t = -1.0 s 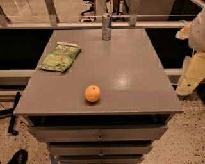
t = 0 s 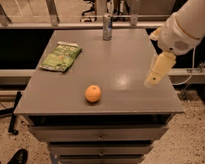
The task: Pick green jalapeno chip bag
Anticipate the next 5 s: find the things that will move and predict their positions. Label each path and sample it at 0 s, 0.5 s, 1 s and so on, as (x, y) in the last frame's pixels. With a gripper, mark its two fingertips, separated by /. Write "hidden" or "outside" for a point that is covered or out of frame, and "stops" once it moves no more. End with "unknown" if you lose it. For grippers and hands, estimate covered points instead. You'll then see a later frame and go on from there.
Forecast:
green jalapeno chip bag: (61, 57) (61, 57) (61, 57) (61, 57) (61, 57) (61, 57) (61, 57) (60, 57) (59, 58) (58, 56) (58, 54)
robot gripper with yellow fingers: (147, 85)/(150, 37) (114, 70)/(121, 28) (104, 63)/(112, 24) (97, 63)/(107, 25) (76, 60)/(92, 26) (60, 59)/(80, 29) (54, 61)/(73, 35) (52, 62)/(68, 41) (55, 61)/(67, 48) (58, 55)/(63, 50) (59, 52)/(62, 47)

